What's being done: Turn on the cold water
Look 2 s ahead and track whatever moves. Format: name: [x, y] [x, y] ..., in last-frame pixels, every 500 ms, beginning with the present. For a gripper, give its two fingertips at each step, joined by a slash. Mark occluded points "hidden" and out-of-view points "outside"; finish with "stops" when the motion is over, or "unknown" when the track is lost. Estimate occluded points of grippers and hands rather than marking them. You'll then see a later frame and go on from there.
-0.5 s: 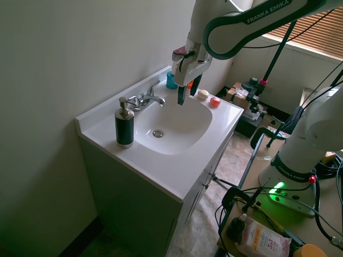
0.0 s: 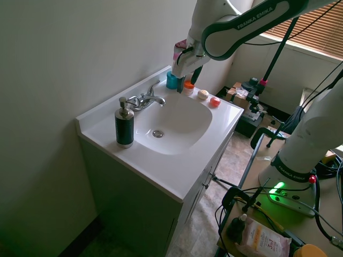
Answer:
robot gripper: [180, 93]/[192, 84] [165, 79]/[180, 71] [154, 78]/[168, 70] [153, 84]/[167, 76] [165, 95]/[179, 86]

